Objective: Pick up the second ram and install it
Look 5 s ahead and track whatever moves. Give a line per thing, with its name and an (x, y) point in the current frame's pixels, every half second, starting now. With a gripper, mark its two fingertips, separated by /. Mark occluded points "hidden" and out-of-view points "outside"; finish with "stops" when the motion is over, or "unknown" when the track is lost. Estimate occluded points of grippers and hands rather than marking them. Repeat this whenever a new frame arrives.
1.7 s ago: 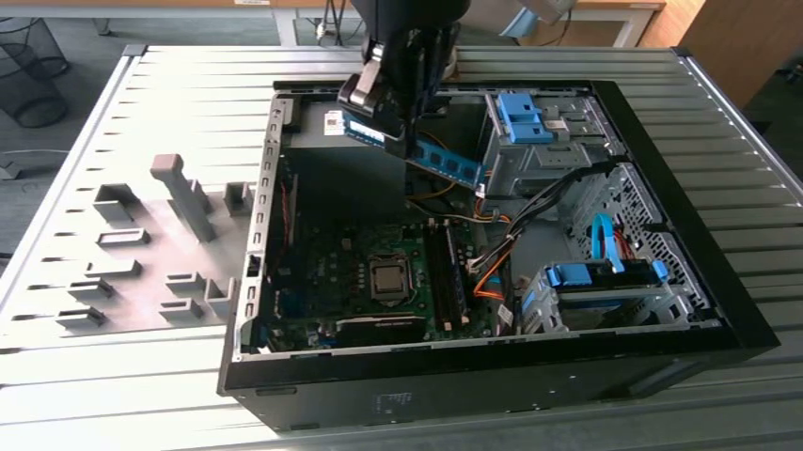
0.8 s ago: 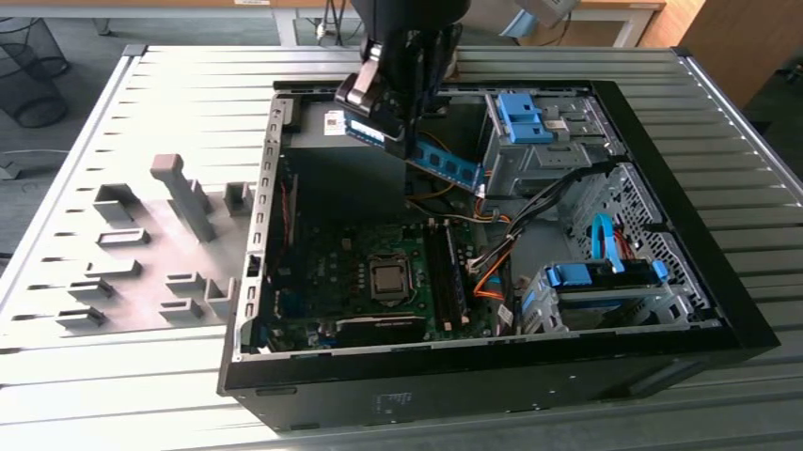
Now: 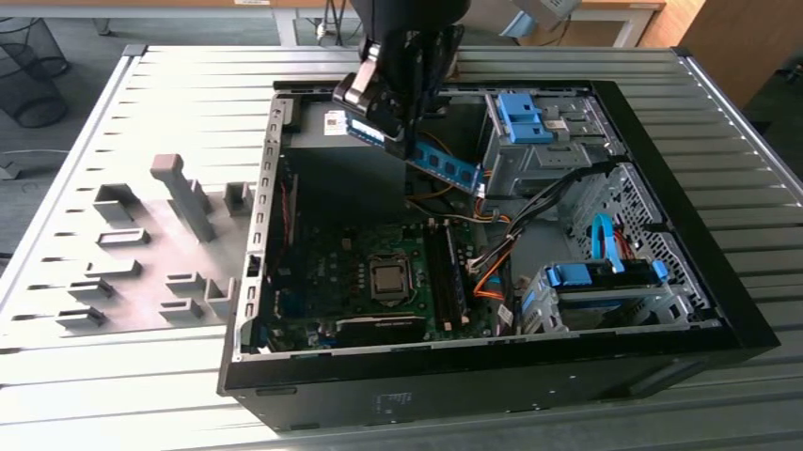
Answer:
blue RAM stick: (412, 150) (412, 151) (412, 153) (412, 155) (412, 158) (412, 161) (412, 165) (411, 167) (410, 170) stops

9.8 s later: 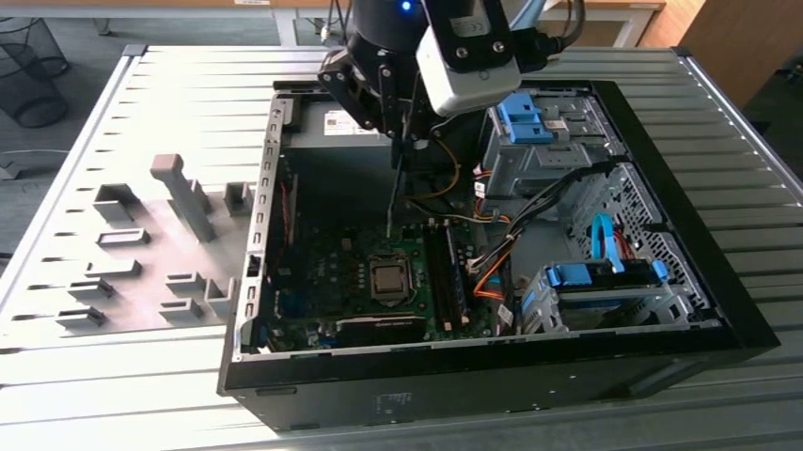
blue RAM stick: (398, 175) (400, 175) (402, 176) (402, 176) (403, 177) (405, 177) (408, 177) (410, 177) stops

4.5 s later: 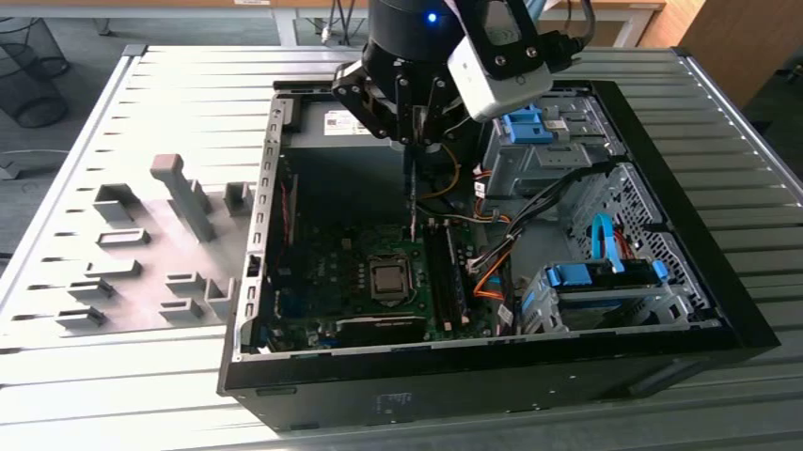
blue RAM stick: (413, 179) (414, 182) (415, 184) (418, 187) (420, 189) (423, 192) (423, 196) (422, 200) (422, 204) (422, 208) (422, 211)
gripper: (415, 175)/(410, 175) (416, 177)/(411, 177) (416, 179)/(411, 179) (416, 181)/(411, 181) (417, 184)/(412, 183) (421, 186)/(417, 185) (423, 188)/(419, 188) (423, 192)/(419, 192) (423, 196)/(418, 196) (422, 200)/(418, 200) (422, 203)/(418, 203)

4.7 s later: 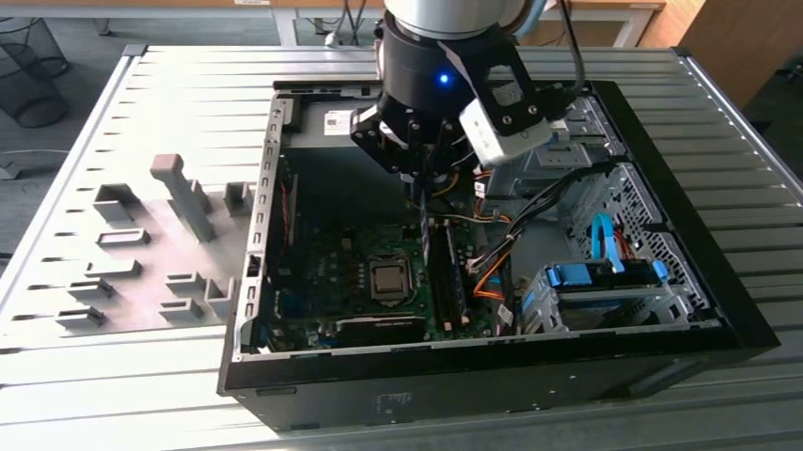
blue RAM stick: (422, 209) (422, 211) (422, 214) (423, 216) (427, 220) (428, 224) (428, 229) stops
gripper: (422, 201)/(418, 201) (422, 205)/(417, 205) (421, 206)/(417, 206) (422, 207)/(417, 207) (424, 209)/(420, 210) (426, 214)/(422, 215) (425, 219)/(421, 220) stops

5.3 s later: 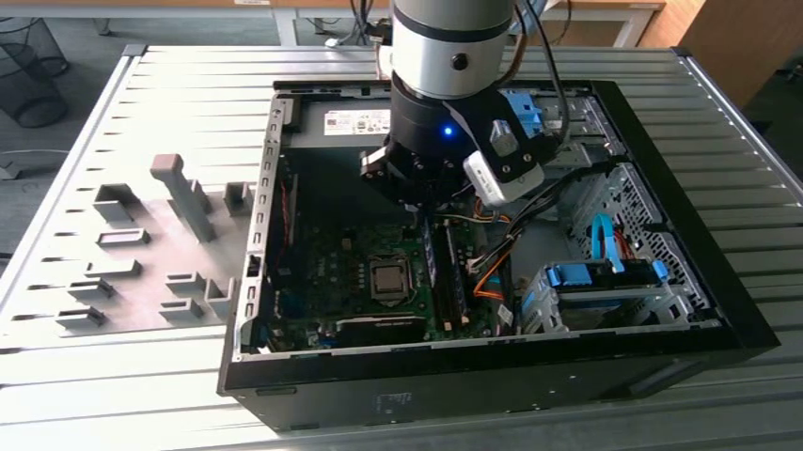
blue RAM stick: (427, 236) (429, 238) (433, 241) (437, 243) (442, 245) (446, 247) stops
gripper: (424, 226)/(420, 226) (424, 229)/(420, 229) (428, 230)/(424, 230) (432, 232)/(429, 233) (438, 235)/(434, 235) (440, 237)/(437, 237) stops

